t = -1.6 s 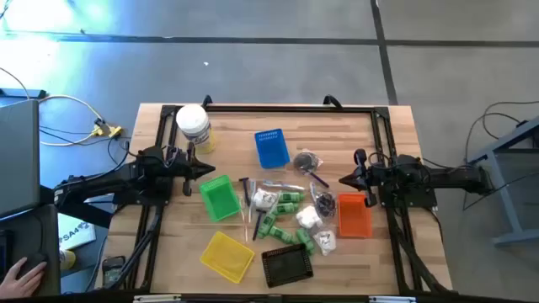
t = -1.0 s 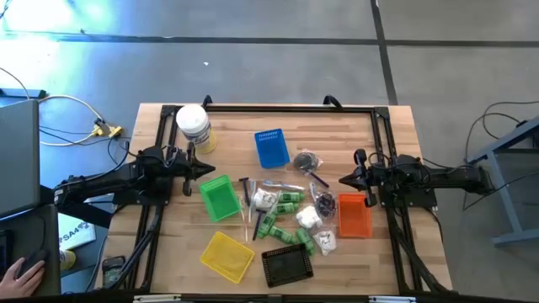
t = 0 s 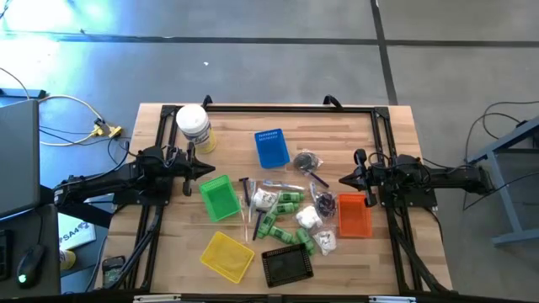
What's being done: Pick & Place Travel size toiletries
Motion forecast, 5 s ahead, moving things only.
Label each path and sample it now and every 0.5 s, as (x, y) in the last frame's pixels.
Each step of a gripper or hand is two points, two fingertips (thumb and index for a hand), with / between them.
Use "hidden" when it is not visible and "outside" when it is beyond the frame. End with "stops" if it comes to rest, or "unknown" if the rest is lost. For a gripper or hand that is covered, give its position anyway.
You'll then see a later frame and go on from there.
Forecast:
robot's left gripper: (216, 170)/(216, 170) (216, 170)/(216, 170) (216, 170)/(216, 170) (216, 170)/(216, 170) (216, 164)/(216, 164) (228, 174)/(228, 174) (269, 194)/(269, 195) (285, 202)/(284, 215) stops
robot's right gripper: (339, 181)/(339, 181) (340, 180)/(340, 180) (342, 178)/(342, 178) (344, 176)/(344, 176) (343, 169)/(343, 168) (344, 168)/(344, 168) (344, 160)/(344, 160) stops

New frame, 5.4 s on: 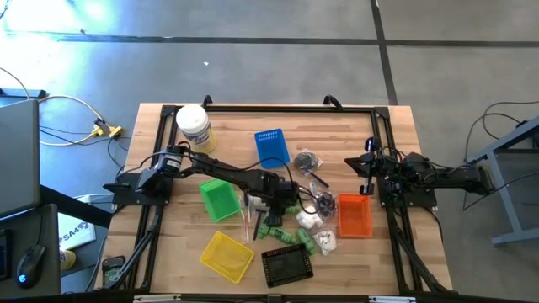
small green bottle: (287, 208) (289, 205) (282, 177) (242, 166) (232, 165) (230, 152) (251, 130) (277, 130) (277, 140) (275, 146) (275, 150)
human hand: outside outside outside outside outside outside outside outside (222, 299)/(229, 297) (233, 289)/(245, 299) (238, 289)/(248, 299)
robot's left gripper: (283, 207)/(282, 214) (285, 202)/(284, 209) (280, 174)/(279, 182) (244, 164)/(244, 171) (231, 164)/(232, 170) (232, 157)/(234, 163) (244, 121)/(246, 128) (276, 121)/(273, 127) (273, 136)/(269, 141) (272, 144)/(268, 148) (273, 149)/(268, 152)

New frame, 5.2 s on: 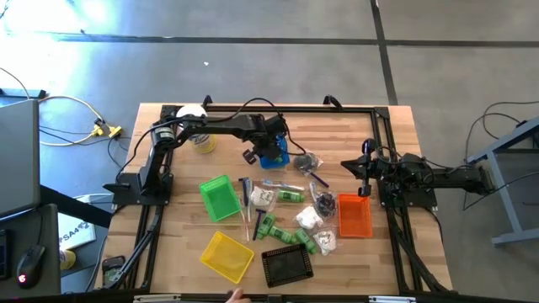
robot's left gripper: (273, 149)/(269, 152) (274, 150)/(269, 155) (277, 143)/(268, 153) (263, 149)/(258, 162) (237, 159)/(237, 159) (231, 161)/(231, 161) (230, 164)/(230, 164) (229, 169)/(229, 169) stops
robot's right gripper: (341, 163)/(341, 163) (341, 164)/(341, 164) (341, 164)/(341, 164) (341, 163)/(341, 163) (341, 164)/(341, 164) (340, 164)/(340, 164) (338, 166)/(338, 166) (335, 167)/(335, 166) (333, 170)/(333, 170) (331, 167)/(331, 166) (322, 169)/(322, 169)

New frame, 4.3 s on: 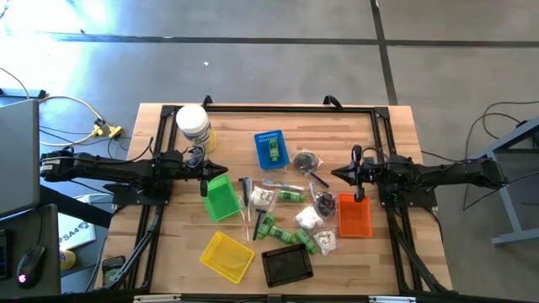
dark disposable razor: (317, 178) (317, 178) (317, 178) (317, 178) (317, 178) (317, 177) (306, 176) (289, 176) (274, 176) (269, 177) (269, 176)
robot's left gripper: (228, 170)/(228, 170) (228, 170)/(228, 170) (228, 170)/(228, 170) (227, 172)/(227, 172) (227, 172)/(227, 172) (227, 172)/(227, 172) (227, 172)/(227, 172) (229, 172)/(229, 172) (236, 170)/(236, 171) (262, 168)/(261, 185) (272, 171)/(269, 189)
robot's right gripper: (331, 173)/(331, 173) (326, 168)/(326, 168) (317, 173)/(317, 173) (319, 182)/(321, 179) (318, 184)/(322, 174) (319, 177)/(320, 176) (318, 177)/(319, 176) (290, 178)/(289, 177) (267, 179)/(267, 178) stops

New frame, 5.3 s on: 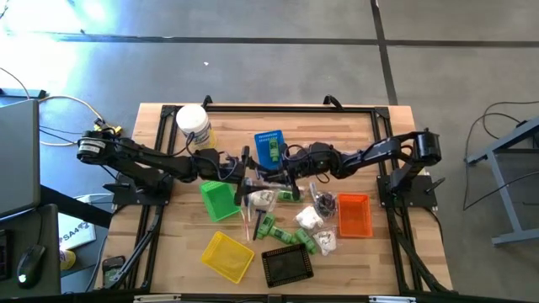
dark disposable razor: (268, 175) (267, 176) (266, 175) (247, 178) hidden hidden hidden (216, 202) stops
robot's left gripper: (272, 173)/(270, 188) (271, 178)/(271, 180) (270, 179)/(270, 180) (249, 173)/(249, 174) (231, 185)/(231, 186) (226, 195)/(228, 196) (223, 195)/(226, 196) (223, 194)/(228, 199) (237, 185)/(240, 194) (247, 167)/(246, 171) (248, 182)/(246, 184)
robot's right gripper: (264, 179)/(264, 177) (263, 180)/(263, 178) (264, 185)/(262, 177) (265, 185)/(263, 172) (271, 181)/(268, 170) (274, 181)/(271, 171) (275, 182)/(272, 172) (281, 179)/(277, 169) (319, 162)/(319, 161) (326, 161)/(326, 161) (326, 162)/(326, 162)

